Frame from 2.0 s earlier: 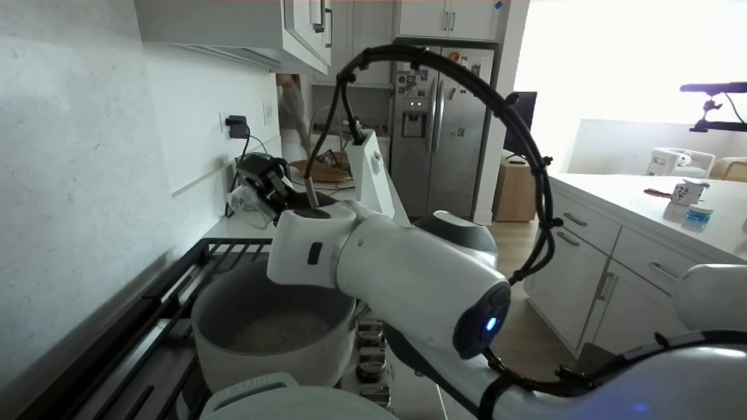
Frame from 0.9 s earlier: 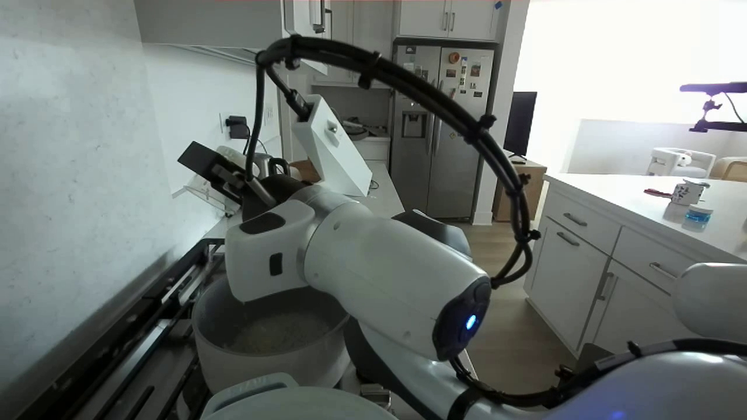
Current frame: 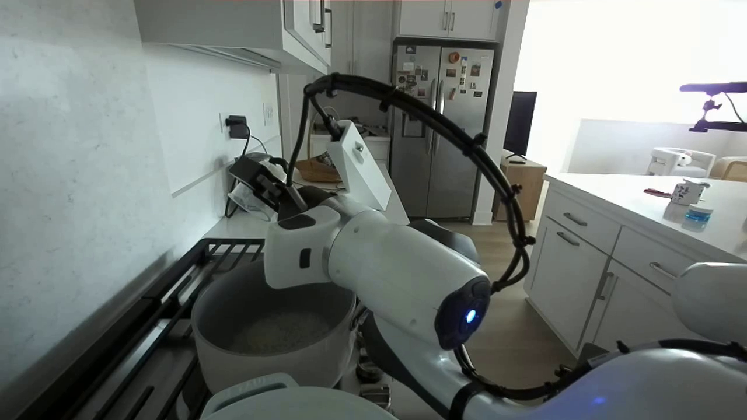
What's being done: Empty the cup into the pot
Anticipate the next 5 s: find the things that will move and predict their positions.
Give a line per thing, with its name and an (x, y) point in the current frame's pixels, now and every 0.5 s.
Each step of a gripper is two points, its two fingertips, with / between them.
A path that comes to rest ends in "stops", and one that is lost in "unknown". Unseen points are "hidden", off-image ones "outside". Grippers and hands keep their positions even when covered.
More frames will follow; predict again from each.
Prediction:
clear plastic cup: (252, 198) (247, 196) (248, 202) (254, 207) (281, 182) (314, 147) (337, 135) (356, 131) (373, 133) (381, 138) (372, 146)
gripper: (239, 172)/(263, 192) (231, 168)/(256, 189) (228, 168)/(253, 190) (247, 180)/(262, 206) (278, 165)/(282, 195) (311, 133)/(307, 163) (333, 129)/(327, 153) (353, 131)/(346, 151) (369, 134)/(362, 151) (379, 138)/(373, 154) (368, 150)/(362, 165)

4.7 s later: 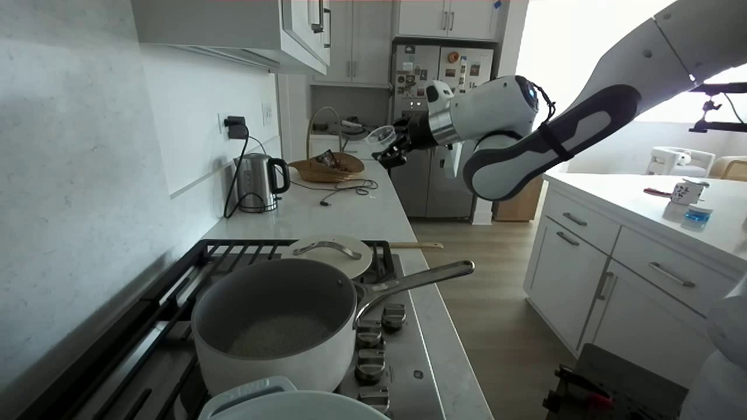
clear plastic cup: (383, 140) (366, 149) (373, 165) (393, 184) (412, 204) (414, 214) (403, 209) (393, 210) (388, 208) stops
gripper: (379, 140)/(373, 156) (363, 154)/(357, 168) (363, 161)/(357, 172) (394, 168)/(390, 178) (408, 202)/(407, 214) (402, 213)/(402, 226) (391, 206)/(389, 218) (383, 206)/(380, 217) (378, 203)/(374, 213) (376, 202)/(372, 212) (375, 198)/(370, 208)

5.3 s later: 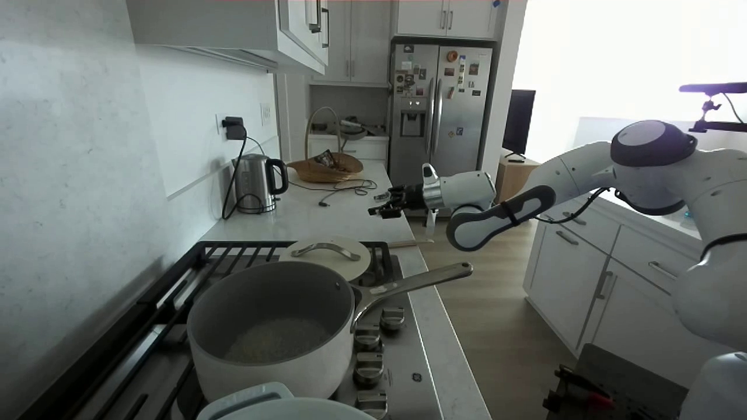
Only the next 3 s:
clear plastic cup: (382, 205) (378, 214) (375, 220) stops
gripper: (375, 199)/(371, 211) (375, 197)/(369, 214) (374, 194)/(368, 211) (374, 177)/(369, 196) (380, 167)/(378, 191) (390, 169)/(390, 197) (393, 171)/(393, 198)

